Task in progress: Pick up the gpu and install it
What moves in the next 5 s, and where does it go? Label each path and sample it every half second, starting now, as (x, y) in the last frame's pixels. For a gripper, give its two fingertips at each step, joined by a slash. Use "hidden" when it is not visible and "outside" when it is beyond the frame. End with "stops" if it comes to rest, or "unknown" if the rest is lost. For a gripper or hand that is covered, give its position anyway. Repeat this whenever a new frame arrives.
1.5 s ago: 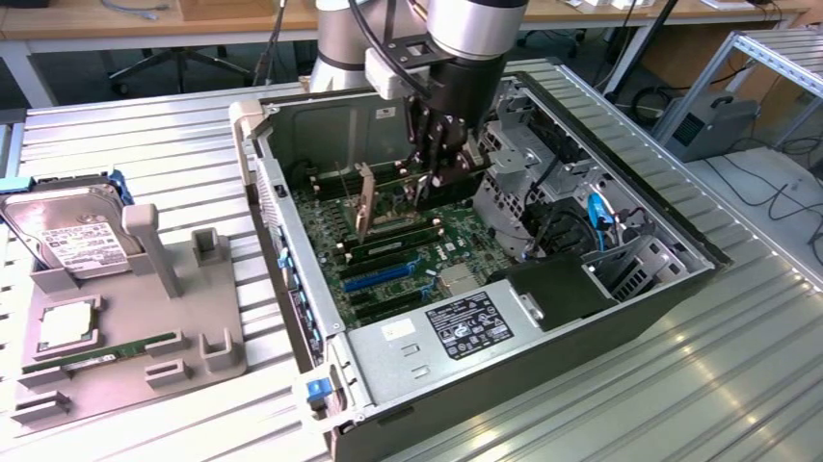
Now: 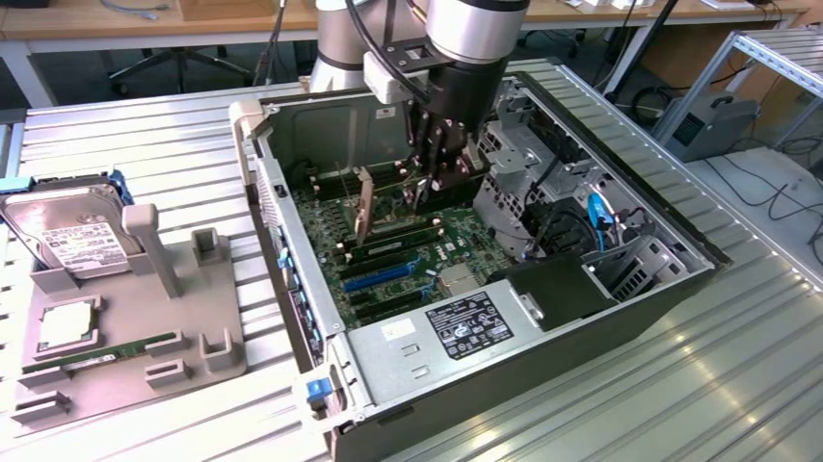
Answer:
graphics card: (422, 198) (422, 199) (421, 199) (420, 200) (417, 209) (414, 216) (413, 217) stops
gripper: (423, 187)/(431, 197) (424, 188)/(431, 198) (424, 189)/(431, 199) (420, 198)/(426, 209) (420, 205)/(426, 216) (420, 206)/(425, 217) (420, 206)/(425, 217) (419, 208)/(424, 219) stops

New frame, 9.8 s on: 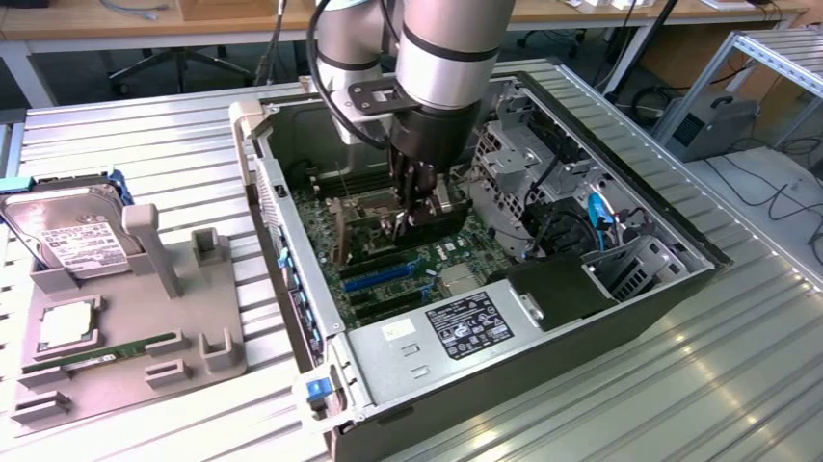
graphics card: (399, 230) (398, 230) (397, 231) (396, 232) (395, 232) (393, 233) (392, 234) (390, 236) (387, 240) (385, 243) (383, 246)
gripper: (403, 219)/(409, 231) (402, 220)/(407, 232) (401, 221)/(406, 232) (400, 221)/(406, 233) (399, 222)/(404, 233) (398, 223)/(404, 234) (396, 224)/(402, 236) (394, 228)/(400, 239) (391, 232)/(397, 243) (390, 235)/(395, 246) (389, 239)/(394, 250)

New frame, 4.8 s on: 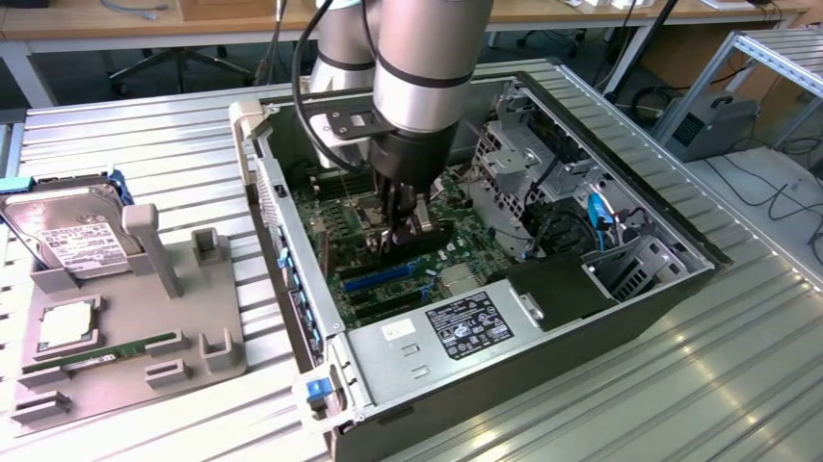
graphics card: (383, 245) (382, 247) (381, 249) (379, 252) (377, 254) (375, 256) (374, 258) stops
gripper: (389, 238)/(394, 249) (388, 241)/(393, 252) (386, 243)/(391, 254) (383, 245)/(388, 257) (381, 247)/(386, 258) (380, 249)/(384, 260) (379, 250)/(384, 261) stops

